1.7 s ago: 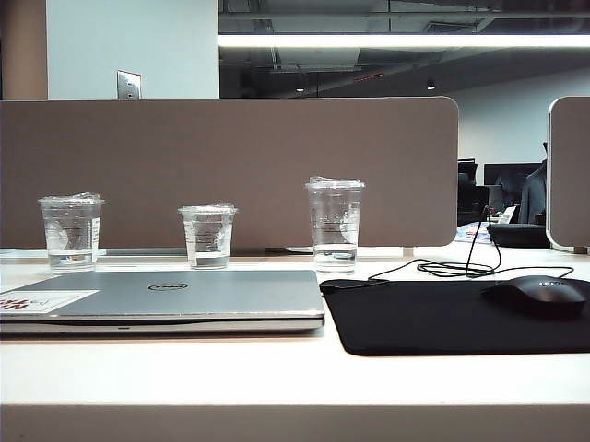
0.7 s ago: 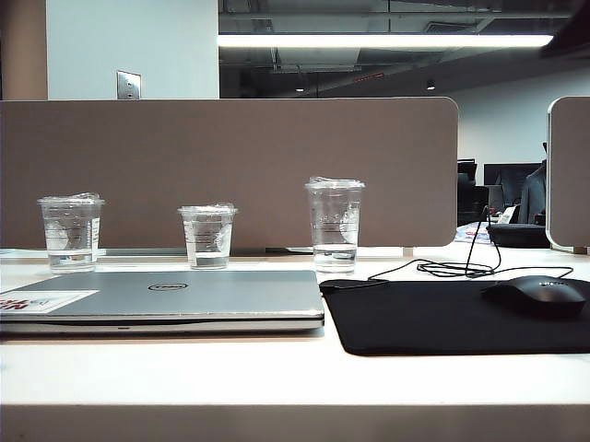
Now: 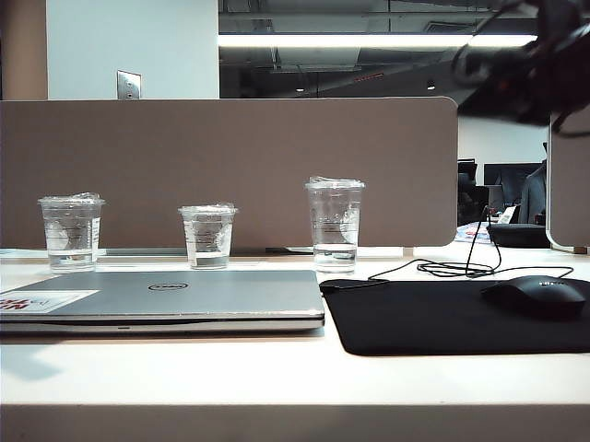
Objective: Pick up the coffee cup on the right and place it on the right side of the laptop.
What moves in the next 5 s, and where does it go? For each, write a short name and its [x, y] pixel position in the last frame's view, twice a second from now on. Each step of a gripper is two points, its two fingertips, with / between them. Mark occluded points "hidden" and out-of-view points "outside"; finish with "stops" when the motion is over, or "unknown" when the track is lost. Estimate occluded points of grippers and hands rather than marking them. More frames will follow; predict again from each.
tall clear plastic lidded cup: [336, 225] [336, 225] [336, 225] [336, 225] [336, 225] [332, 224] [331, 224] [330, 224] [322, 223] [313, 223] [312, 223]
robot's right gripper: [463, 112]/[463, 112] [394, 151]/[440, 160] [359, 183]/[400, 191] [341, 214]/[377, 220] [332, 222]/[367, 226] [324, 230]/[359, 231] [324, 242]/[359, 242] [321, 238]/[356, 236] [307, 228]/[341, 226] [297, 227]/[332, 226] [304, 227]/[325, 226]

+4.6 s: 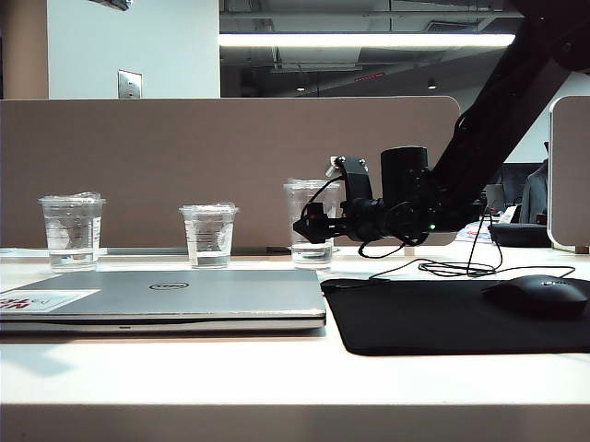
tall clear plastic lidded cup: [312, 223] [312, 224] [314, 221] [315, 197] [324, 167] [334, 138] [353, 133] [385, 134] [408, 138] [408, 181] [408, 211]
robot's right gripper: [297, 227]/[331, 226] [304, 227]/[325, 226] [307, 227]/[322, 226] [310, 199]/[326, 200] [317, 165]/[331, 167] [331, 137]/[346, 140] [339, 122]/[355, 125] [372, 138]/[391, 140] [399, 145]/[421, 150] [398, 186]/[420, 190] [398, 219]/[420, 222]

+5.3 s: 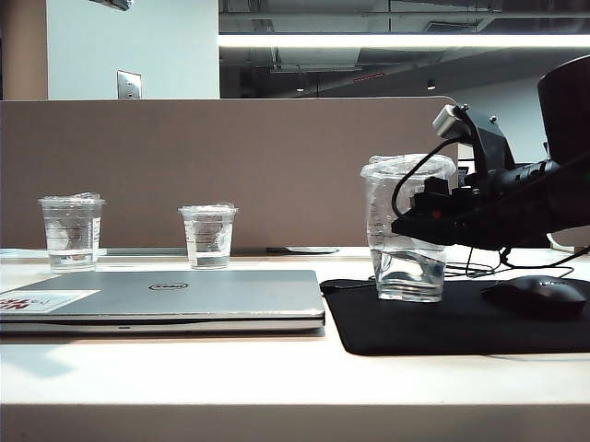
robot's right gripper: [398, 228]/[420, 231] [394, 242]/[424, 246] [386, 225]/[436, 234] [406, 214]/[460, 227] [479, 180]/[485, 183] [564, 67]/[564, 67] outside outside outside stops

